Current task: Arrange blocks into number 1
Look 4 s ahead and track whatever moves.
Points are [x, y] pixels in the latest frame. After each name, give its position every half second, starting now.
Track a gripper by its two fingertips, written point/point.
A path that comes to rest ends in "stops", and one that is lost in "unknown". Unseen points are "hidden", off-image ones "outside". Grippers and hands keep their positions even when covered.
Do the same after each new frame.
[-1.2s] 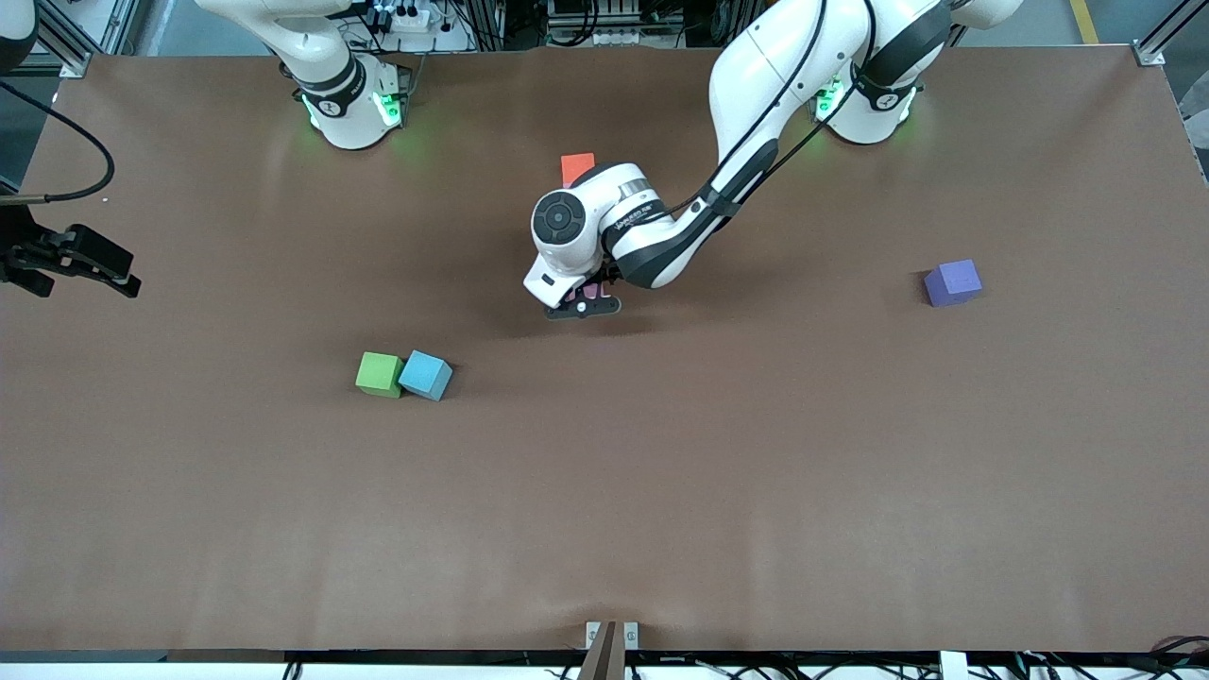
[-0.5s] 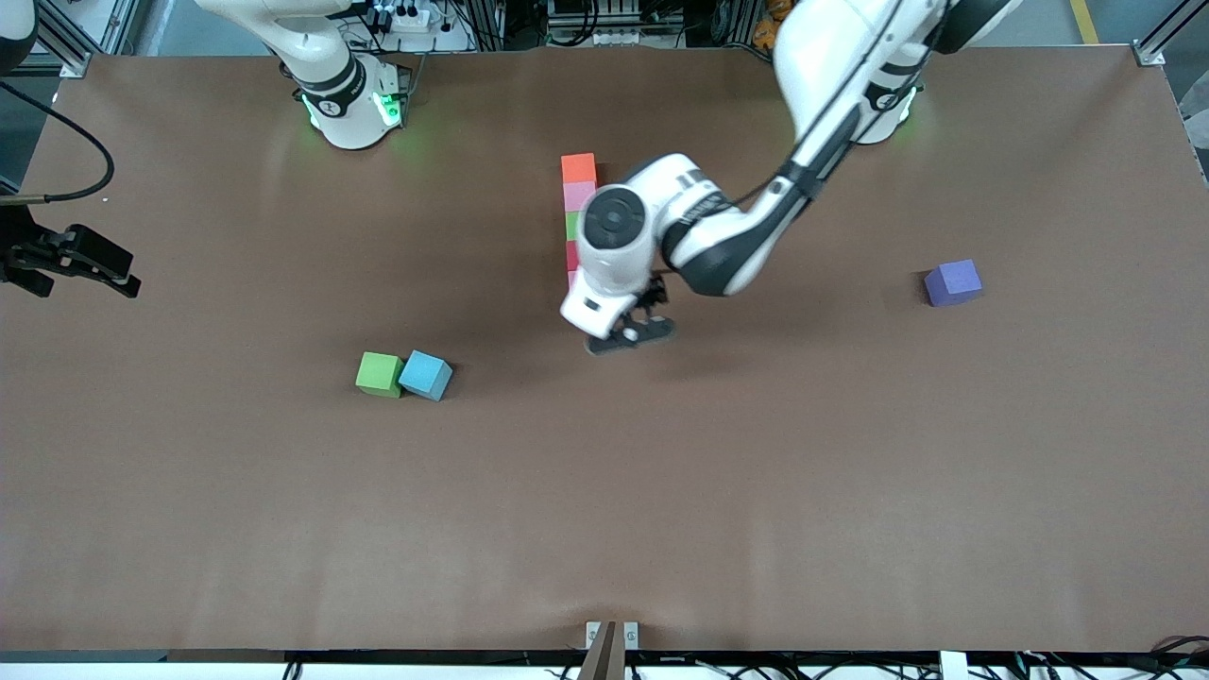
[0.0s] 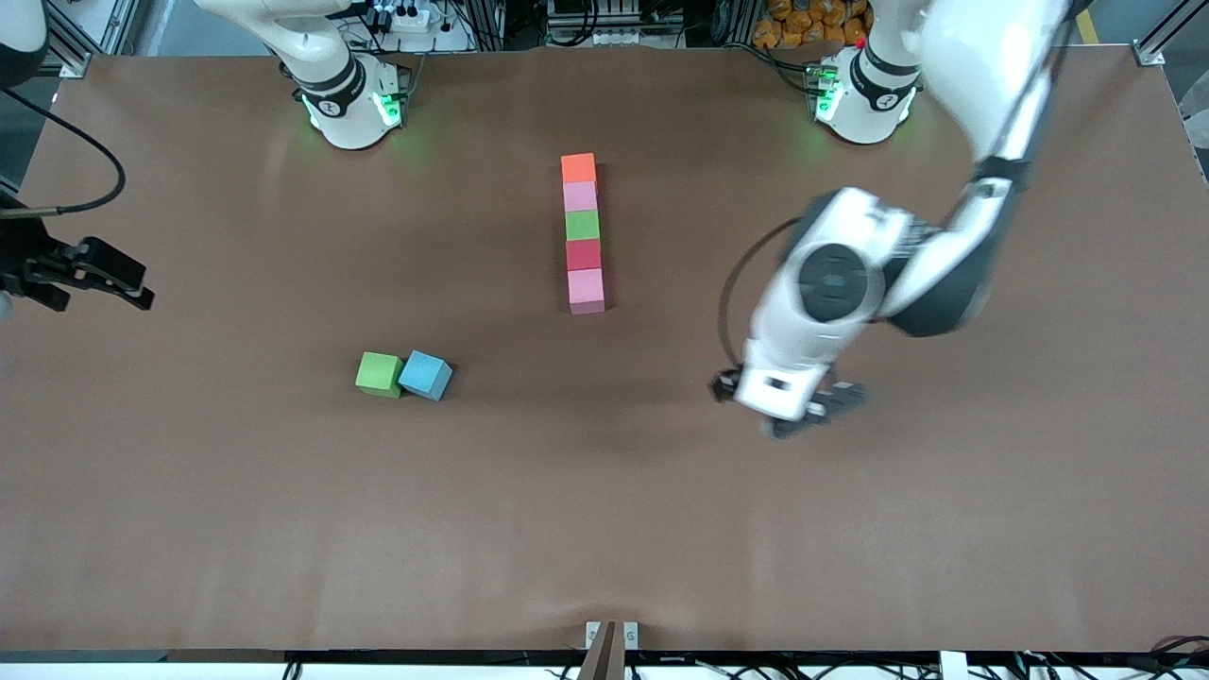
robot's left gripper: [729, 395]/[783, 371] [842, 397]/[901, 371] [883, 327]/[947, 313] [908, 315]/[973, 302] [901, 315]/[967, 303] [897, 318]/[964, 306] [884, 302]/[951, 290] [912, 284]/[984, 273] [958, 252]/[1040, 249]
robot's right gripper: [71, 304]/[149, 303] [158, 328]/[232, 322] [360, 336]/[426, 332] [469, 307]/[528, 307] [478, 301]/[536, 301] [304, 344]/[370, 343] [59, 306]/[144, 300] [34, 301]/[118, 298] [43, 297]/[124, 301]

